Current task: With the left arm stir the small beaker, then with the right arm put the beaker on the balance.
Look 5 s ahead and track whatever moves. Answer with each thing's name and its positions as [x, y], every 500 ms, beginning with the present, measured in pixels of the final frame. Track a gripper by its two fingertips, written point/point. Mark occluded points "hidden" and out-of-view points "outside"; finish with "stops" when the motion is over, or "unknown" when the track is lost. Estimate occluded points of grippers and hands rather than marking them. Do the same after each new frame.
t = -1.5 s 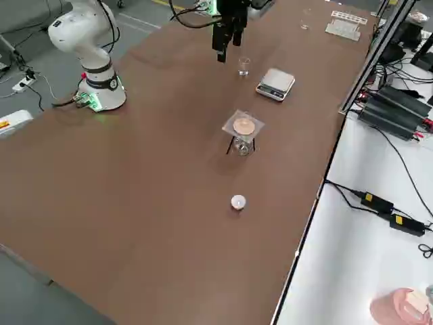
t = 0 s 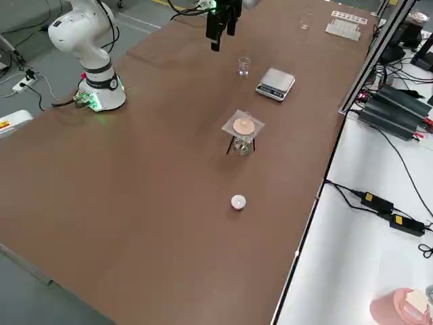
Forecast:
glass stirring rod: hidden hidden [270, 30] [261, 40] [251, 49] [248, 52] [245, 56] stops
robot's left gripper: outside outside [282, 11]/[282, 10] [268, 26]/[269, 25] [259, 37]/[259, 36] [255, 39]/[256, 39] [254, 42]/[255, 42] stops

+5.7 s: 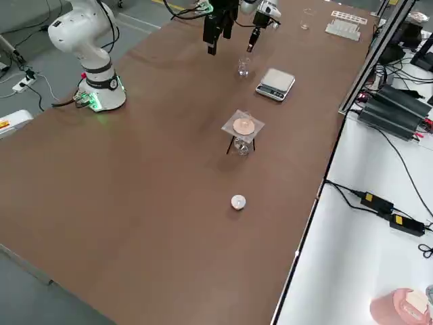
robot's left gripper: [255, 46]/[255, 45] [255, 45]/[255, 45] [255, 45]/[255, 45] [255, 45]/[256, 45] [256, 45]/[256, 45] [256, 45]/[256, 45] [254, 42]/[254, 42] [256, 40]/[256, 39] [258, 38]/[258, 37] [256, 36]/[255, 36] [251, 36]/[251, 36]

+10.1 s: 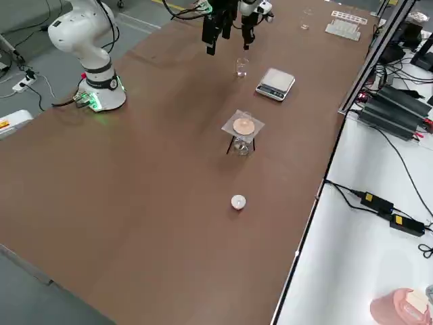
glass stirring rod: [244, 58] [245, 58] [245, 58] [245, 58] [246, 56] [247, 55] [248, 48] [257, 37] [279, 20] [288, 13] [298, 7]
robot's left gripper: [252, 43]/[252, 42] [252, 44]/[252, 43] [251, 44]/[250, 43] [253, 43]/[252, 42] [253, 43]/[252, 43] [255, 41]/[254, 40] [257, 32]/[256, 31] [262, 21]/[262, 20] [286, 2]/[285, 2] outside outside

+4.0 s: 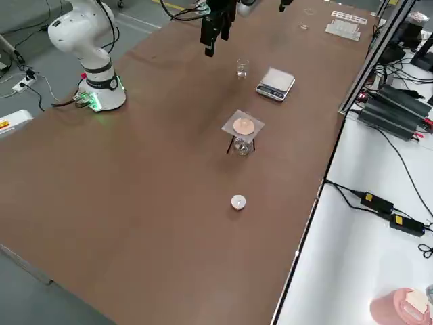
glass stirring rod: [279, 20] [288, 13] [298, 7] [306, 2] [307, 4] [308, 6] [309, 8] [310, 11] stops
robot's left gripper: [286, 2]/[285, 2] outside outside outside outside outside outside outside outside outside outside

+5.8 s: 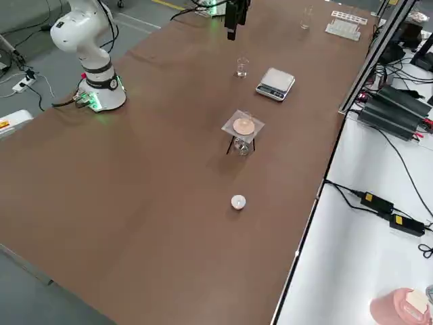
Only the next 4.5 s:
robot's right gripper: [233, 38]/[242, 24] [249, 18]/[256, 3] [261, 22]/[257, 5] [278, 42]/[266, 27] [276, 51]/[262, 37] [265, 58]/[251, 44] [256, 62]/[240, 52] [252, 66]/[236, 58] [250, 75]/[236, 66] [244, 74]/[231, 66]

